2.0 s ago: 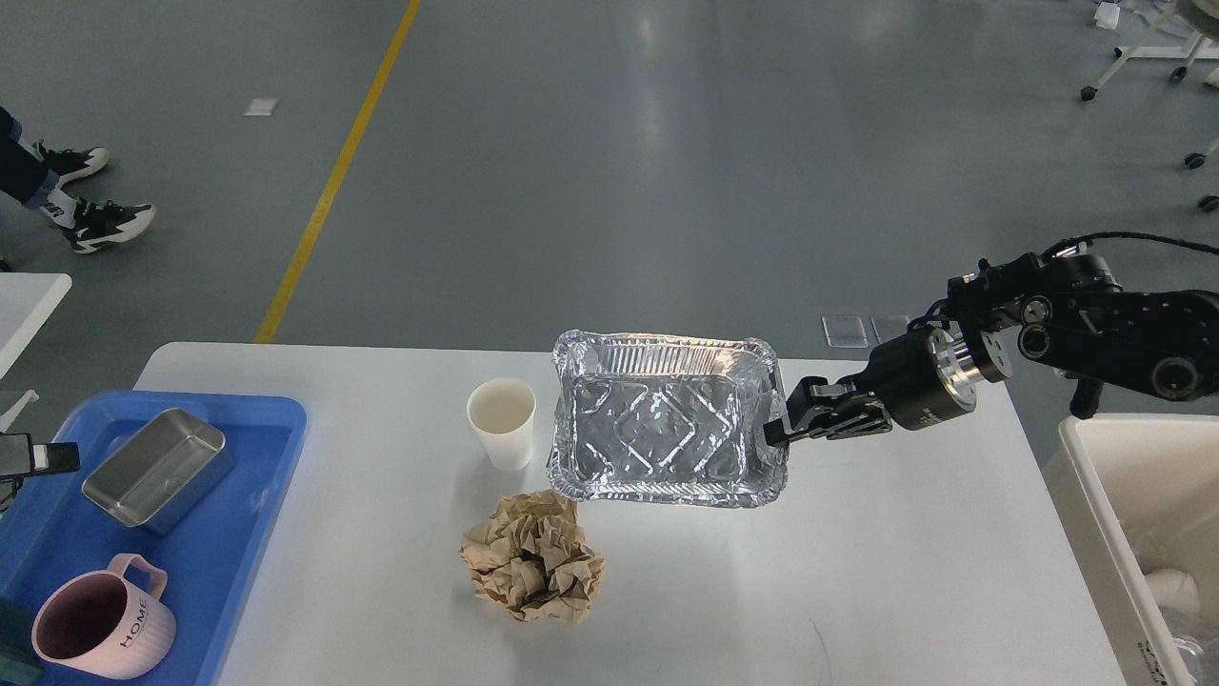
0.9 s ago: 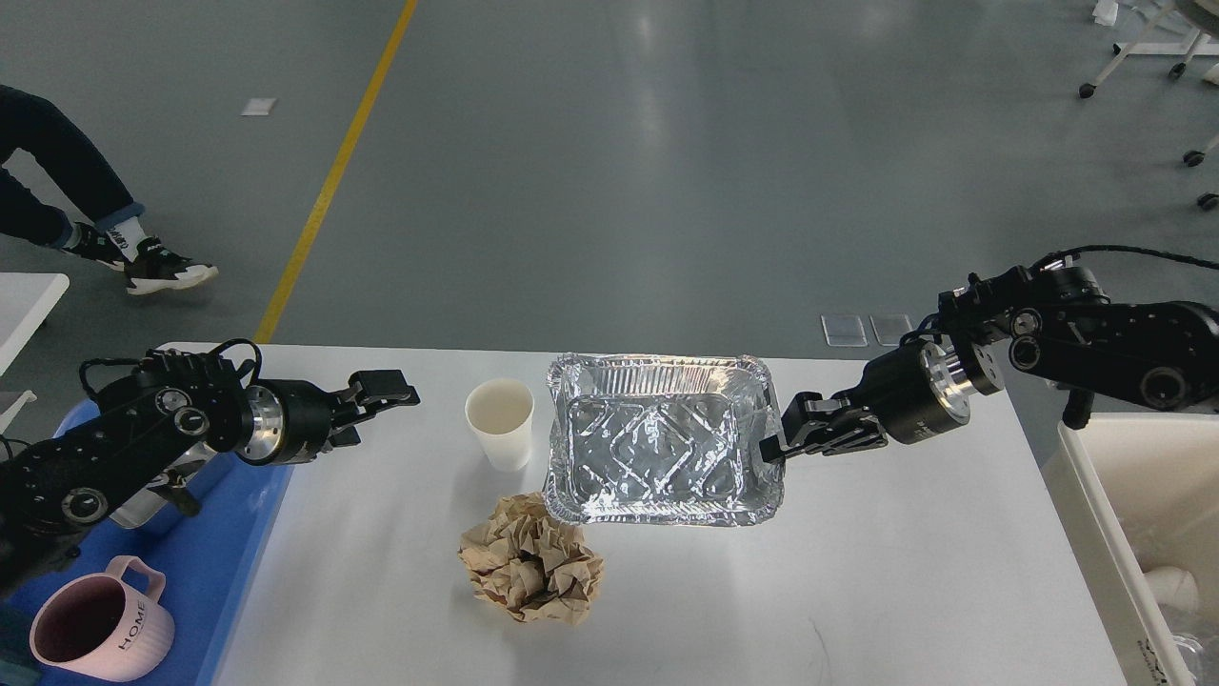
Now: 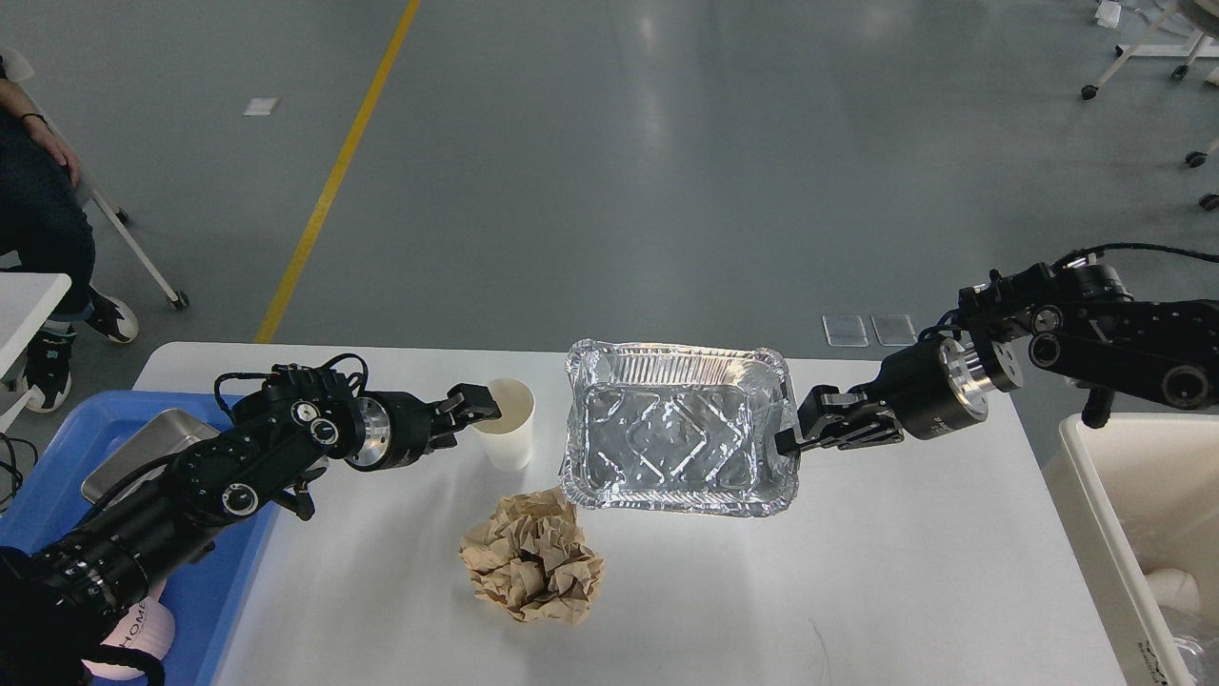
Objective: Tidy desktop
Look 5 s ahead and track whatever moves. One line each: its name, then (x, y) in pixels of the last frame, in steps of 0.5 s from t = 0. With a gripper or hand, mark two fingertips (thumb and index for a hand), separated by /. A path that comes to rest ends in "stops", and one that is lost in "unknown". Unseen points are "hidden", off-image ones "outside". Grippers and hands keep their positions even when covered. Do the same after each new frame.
aluminium foil tray: (680, 429) (688, 421) (683, 420) (680, 415) (677, 414) (632, 431) (626, 444) (615, 440) (615, 448) stops
white paper cup: (503, 423) (505, 429) (321, 419) (135, 323) (204, 177) (551, 159) (669, 254) (698, 349) (683, 357) (670, 342) (677, 329)
hand on the left: (72, 160)/(78, 183) (82, 196)/(82, 223) (81, 188)/(83, 215) (75, 165)/(80, 191) (69, 135)/(80, 152) outside outside outside outside outside outside
robot's left gripper: (491, 414)/(464, 431) (488, 429)/(488, 429) (319, 432)/(319, 432) (65, 332)/(65, 332) (244, 144)/(244, 144) (527, 150)/(527, 150) (648, 245)/(648, 245) (676, 346)/(676, 346) (660, 353)/(660, 353) (647, 324)/(647, 324) (652, 297)/(652, 297)
robot's right gripper: (770, 445)/(770, 445) (778, 441)/(778, 441) (773, 440)/(773, 440) (771, 434)/(771, 434) (753, 437)/(753, 437) (717, 438)/(717, 438) (712, 455)/(712, 455) (703, 451)/(703, 451) (706, 441)/(706, 441) stops

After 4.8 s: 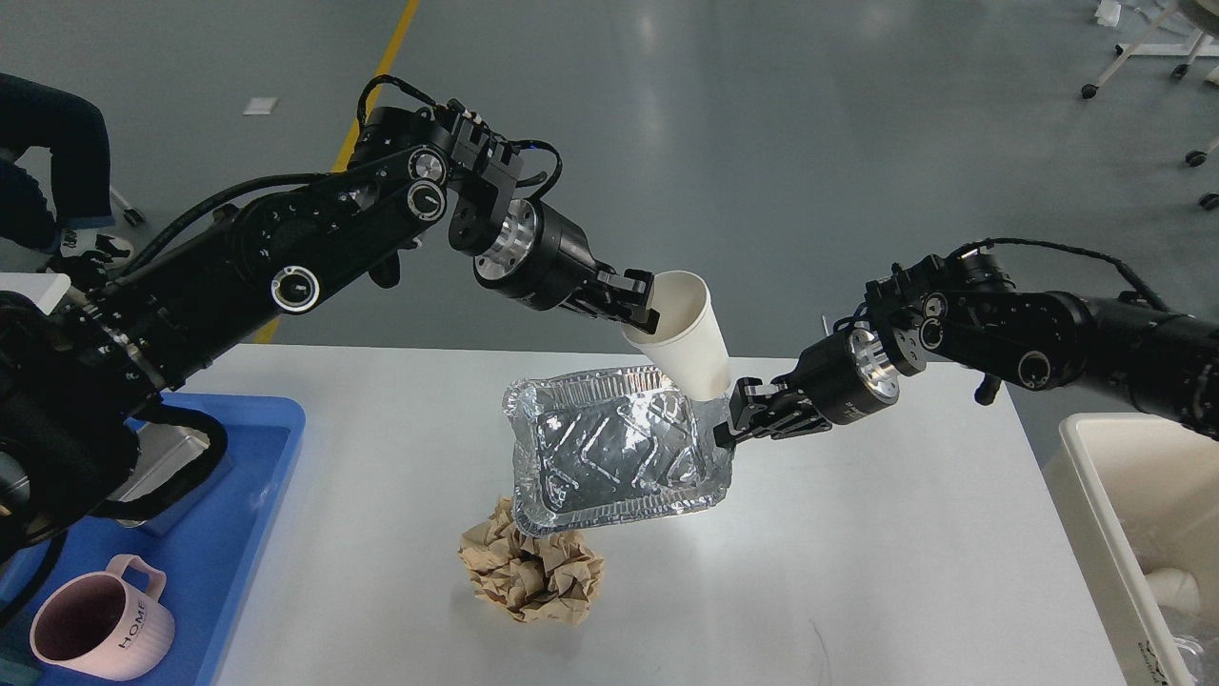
white paper cup: (678, 335) (674, 318) (695, 352) (692, 350) (697, 308) (699, 242) (672, 242) (678, 290) (671, 338) (657, 360) (645, 381)
robot's left gripper: (656, 315)/(655, 315) (651, 302)/(649, 302) (672, 334)/(670, 333) (672, 333)/(669, 333) (673, 291)/(670, 291) (668, 223)/(664, 224) (637, 221)/(633, 222) (673, 270)/(670, 270) (646, 322)/(643, 322) (636, 340)/(632, 339) (625, 357)/(619, 356)

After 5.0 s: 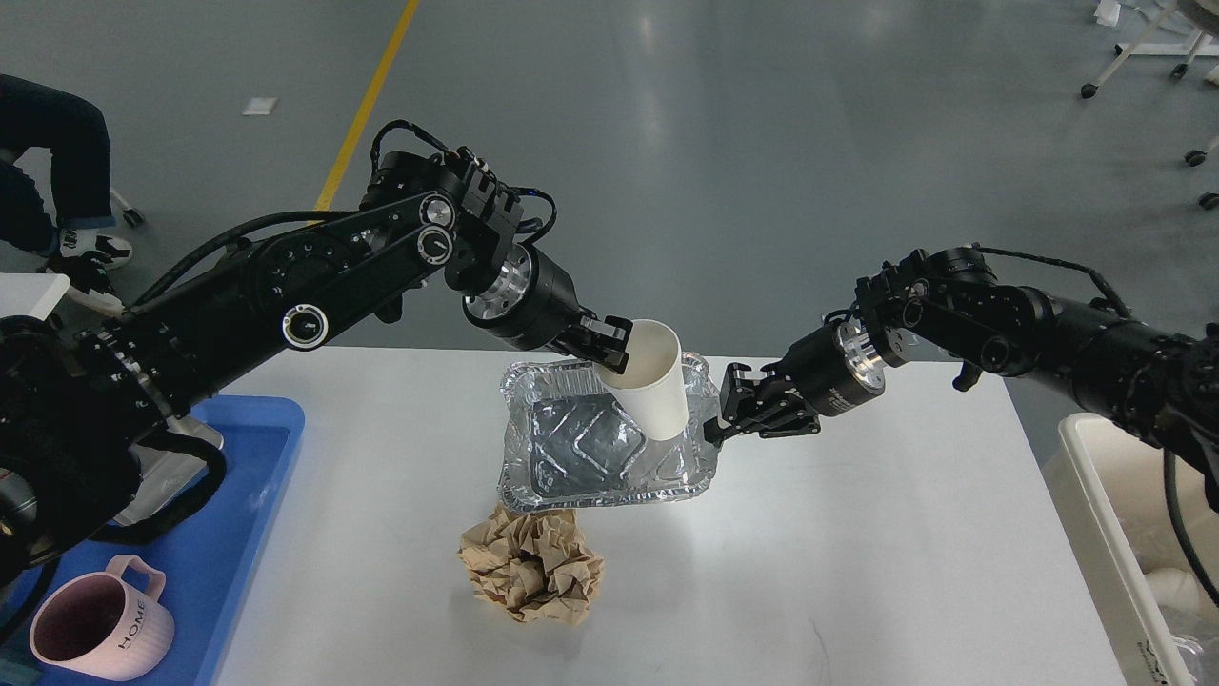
aluminium foil tray: (609, 431) (608, 427) (609, 429) (578, 413) (544, 379) (529, 365) (530, 364) (530, 357) (533, 352) (542, 361) (575, 369)
white paper cup: (646, 379) (638, 411) (619, 428) (594, 410) (577, 380) (585, 372) (605, 374) (610, 369) (613, 365) (620, 372) (650, 380)
robot's left gripper: (625, 356)/(620, 355) (644, 372)/(581, 360) (668, 315)/(595, 314) (603, 240)/(537, 261) (536, 260)/(476, 293) (448, 155)/(436, 234) (277, 126)/(316, 199) (132, 301)/(117, 366) outside outside (310, 364)/(249, 402)
robot's right gripper: (701, 436)/(701, 436) (698, 434)/(698, 434) (701, 433)/(701, 433) (684, 428)/(684, 428) (641, 401)/(641, 401) (634, 406)/(634, 406) (634, 403)/(634, 403) (634, 394)/(634, 394) (638, 392)/(638, 392) (641, 394)/(641, 394) (671, 405)/(671, 405)

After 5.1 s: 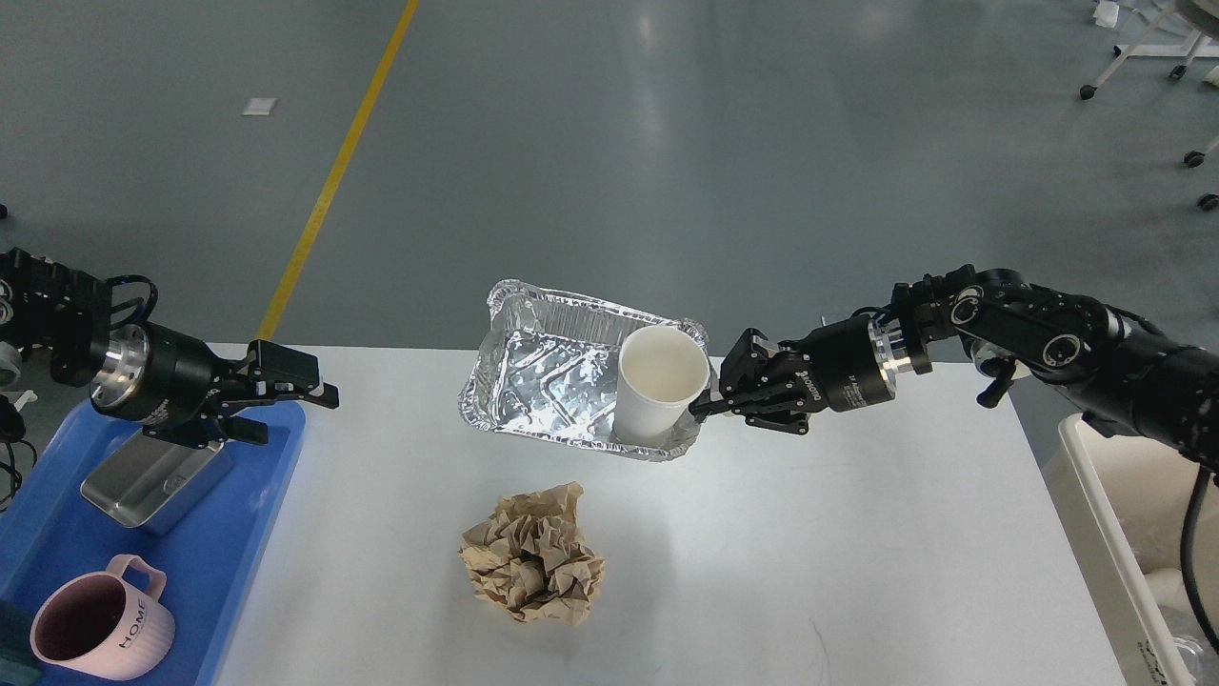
aluminium foil tray: (585, 370) (598, 367) (609, 360) (609, 364) (609, 362) (604, 364) (589, 372) (589, 375) (599, 366) stops
crumpled brown paper: (531, 558) (531, 558) (532, 559) (544, 566) (523, 551) (374, 384) (337, 186) (538, 201) (591, 252) (555, 264) (563, 291)
robot's left gripper: (332, 388)/(267, 423) (431, 457)/(365, 486) (513, 513)/(447, 535) (511, 547)/(504, 549) (497, 537)/(497, 537) (346, 388)/(346, 388) (272, 158)/(272, 158) (489, 167)/(489, 167) (561, 222)/(561, 222) (521, 228)/(516, 230) (566, 212)/(491, 233)

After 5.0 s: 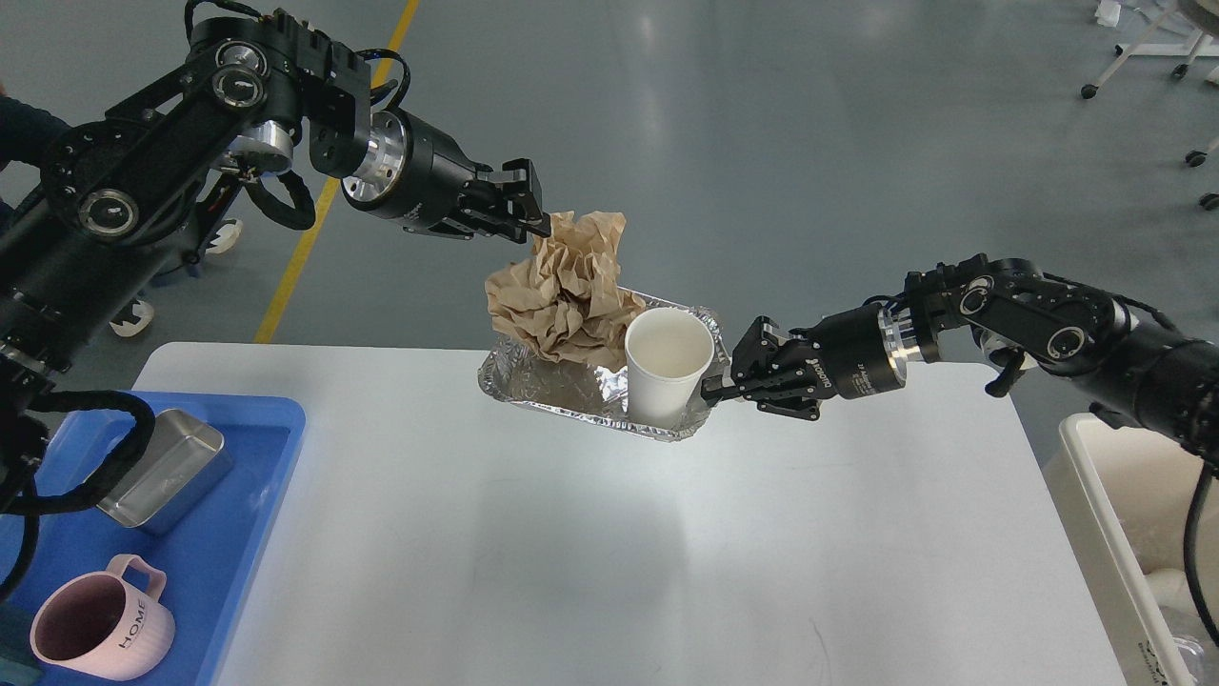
aluminium foil tray: (602, 360) (602, 359) (607, 345) (613, 354) (650, 334) (754, 324) (872, 312) (967, 328) (1077, 351) (1166, 371) (1208, 394)
white paper cup: (667, 362) (674, 374) (691, 377) (691, 387) (719, 374) (808, 361) (909, 352) (984, 371) (1068, 391) (1158, 409) (1197, 440)
crumpled brown paper: (564, 293) (577, 337) (626, 302) (580, 318) (610, 300) (710, 290) (844, 273) (946, 288) (1063, 310) (1161, 332) (1201, 365)
hand on the left: outside outside outside outside outside (30, 29)/(42, 44) (65, 14)/(79, 26) (88, 18)/(101, 30) (120, 29)/(134, 42) (149, 31)/(162, 44) (173, 23)/(187, 37)
hand on the right: outside (8, 85)/(30, 92) (21, 95)/(51, 97) (54, 92)/(83, 99) (74, 95)/(97, 107) (82, 60)/(94, 74) (97, 29)/(108, 41) (105, 20)/(114, 33) (128, 20)/(132, 38) (157, 32)/(155, 55) (183, 24)/(181, 48)
robot's left gripper: (568, 210)/(492, 231) (571, 240)/(500, 267) (566, 11)/(601, 128) (415, 2)/(496, 79) (391, 110)/(465, 162) (393, 150)/(465, 199) (390, 164)/(461, 212) (401, 171)/(470, 222) (413, 184)/(479, 237) (403, 182)/(469, 236) (394, 183)/(460, 237)
robot's right gripper: (695, 393)/(695, 393) (698, 389)/(698, 389) (699, 383)/(699, 383) (703, 386)/(703, 386) (737, 368)/(737, 368) (823, 371)/(823, 371) (929, 359)/(929, 359) (1019, 391)/(1019, 391) (1096, 428)/(1096, 428) (1184, 448)/(1184, 448) outside

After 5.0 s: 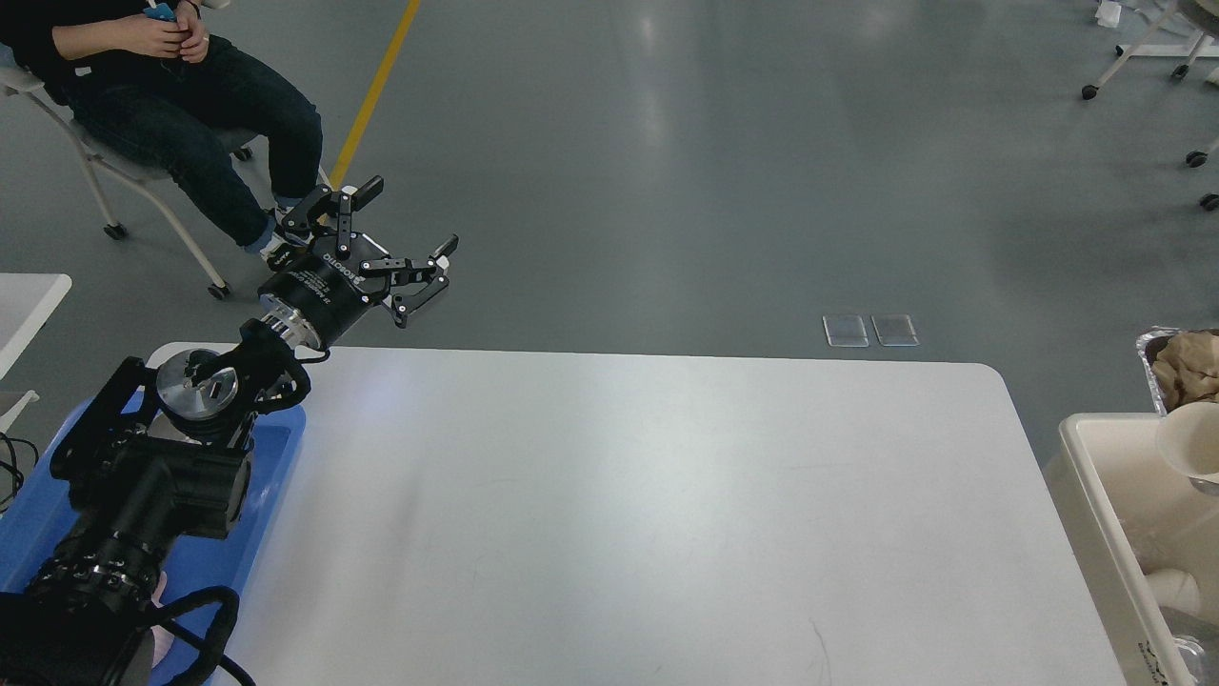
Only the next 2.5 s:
aluminium foil tray: (1211, 396) (1215, 449) (1203, 515) (1200, 621) (1204, 644) hidden
white paper cup: (1200, 442) (1213, 495) (1209, 513) hidden hidden hidden
crumpled brown paper: (1204, 368) (1213, 423) (1198, 477) (1193, 632) (1198, 648) hidden
hand on the left: (175, 23)/(189, 36) (207, 21)/(221, 36) (210, 22)/(226, 38) (190, 20)/(225, 42) (251, 57)/(269, 78) (321, 61)/(342, 81)
hand on the right: (185, 23)/(183, 48) (217, 15)/(223, 40) (212, 14)/(219, 36) (204, 20)/(214, 58) (261, 57)/(257, 92) (328, 61)/(327, 103)
robot's left gripper: (393, 184)/(460, 238) (388, 185)/(454, 239) (389, 179)/(456, 233) (385, 175)/(452, 230) (361, 167)/(421, 235) (351, 217)/(407, 281)
robot's right gripper: outside outside outside outside outside/(1180, 268) (923, 200)/(862, 255)

